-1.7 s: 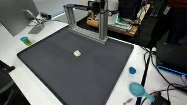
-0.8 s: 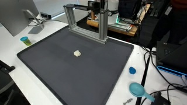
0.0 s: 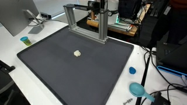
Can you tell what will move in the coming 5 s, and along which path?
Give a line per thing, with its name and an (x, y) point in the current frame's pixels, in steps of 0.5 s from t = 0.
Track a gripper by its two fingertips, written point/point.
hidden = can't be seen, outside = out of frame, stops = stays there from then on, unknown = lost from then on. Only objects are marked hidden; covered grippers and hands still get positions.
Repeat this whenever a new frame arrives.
gripper: outside outside outside/(96, 2) (88, 2)/(97, 5) (88, 3)/(96, 5) (88, 3)/(96, 4) outside/(96, 2) (87, 0)/(96, 2) (88, 2)/(96, 4) stops

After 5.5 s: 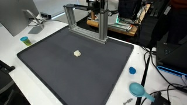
gripper: (87, 2)/(96, 5) (88, 2)/(96, 5) (87, 2)/(96, 4) (88, 2)/(97, 4) (88, 3)/(96, 5) (88, 4)/(95, 6) (89, 4)/(95, 6) (89, 4)/(95, 6) (89, 4)/(95, 6) (91, 5)/(96, 6) (89, 4)/(94, 5)

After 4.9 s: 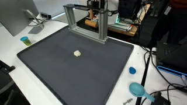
wooden dough roller: (91, 18) (92, 19) (92, 19) (91, 19) (89, 19) (72, 15) (66, 16) (77, 25) (82, 37) (83, 40) (81, 41)
gripper: (89, 4)/(94, 5) (90, 5)/(95, 6) (89, 5)/(95, 6) (89, 5)/(95, 6) (86, 4)/(91, 4) outside outside (73, 4)/(78, 6) (80, 23)/(85, 25) (80, 26)/(84, 28) (78, 29)/(82, 31)

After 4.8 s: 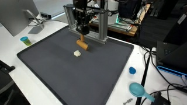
wooden dough roller: (82, 40) (78, 42) (75, 45) (79, 47) (80, 46) (77, 41) (77, 42) (77, 46) (77, 48) stops
gripper: (80, 27)/(84, 30) (75, 29)/(78, 32) (71, 32)/(74, 34) (75, 36)/(78, 39) (77, 37)/(80, 40) (73, 26)/(76, 29) (75, 29)/(77, 32) (74, 35)/(76, 38) (74, 35)/(76, 38) (74, 35)/(75, 38) (73, 35)/(74, 39)

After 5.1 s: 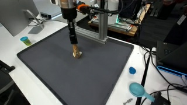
wooden dough roller: (75, 49) (75, 49) (74, 49) (74, 49) (71, 49) (68, 48) (65, 47) (67, 44) (71, 45) (75, 50) (78, 49)
gripper: (73, 36)/(73, 39) (72, 36)/(73, 39) (71, 36)/(71, 40) (71, 36)/(70, 40) (70, 36)/(69, 40) (68, 38)/(66, 42) (64, 36)/(62, 40) (65, 27)/(64, 30) (73, 32)/(73, 36) (74, 37)/(75, 41) (74, 37)/(76, 40)

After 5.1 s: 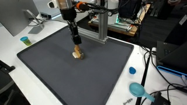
wooden dough roller: (78, 49) (79, 47) (79, 45) (81, 43) (82, 43) (81, 47) (78, 50) (75, 50) (73, 51) (70, 52) (67, 50)
gripper: (75, 37)/(77, 39) (81, 37)/(83, 40) (74, 30)/(76, 33) (79, 26)/(80, 30) (81, 29)/(82, 32) (80, 34)/(81, 38) (77, 36)/(78, 40) (75, 37)/(74, 41) (73, 38)/(72, 42) (70, 39)/(69, 44) (67, 38)/(66, 43)

